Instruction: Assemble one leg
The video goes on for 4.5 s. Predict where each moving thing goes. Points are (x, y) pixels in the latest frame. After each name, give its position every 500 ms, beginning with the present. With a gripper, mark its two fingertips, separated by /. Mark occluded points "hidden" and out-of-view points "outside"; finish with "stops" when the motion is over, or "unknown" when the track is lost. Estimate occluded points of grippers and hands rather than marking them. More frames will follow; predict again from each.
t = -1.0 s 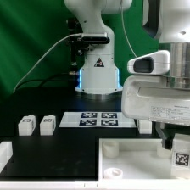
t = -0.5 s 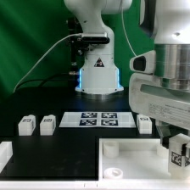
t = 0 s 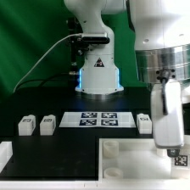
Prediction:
white table leg with marker tags: (181, 157) (182, 157) (182, 157) (182, 157) (179, 157) (175, 157) stops
white square tabletop with corner sockets: (150, 159) (150, 159) (150, 159) (150, 159) (149, 159) (147, 159) (145, 159) (144, 159) stops
gripper: (174, 145)/(173, 153) (172, 144)/(176, 158) (162, 148)/(188, 160) (154, 152)/outside (164, 153)/(182, 156) (164, 151)/(174, 159) (170, 147)/(166, 156) (170, 145)/(164, 160) (183, 125)/(178, 144) (182, 118)/(177, 136)

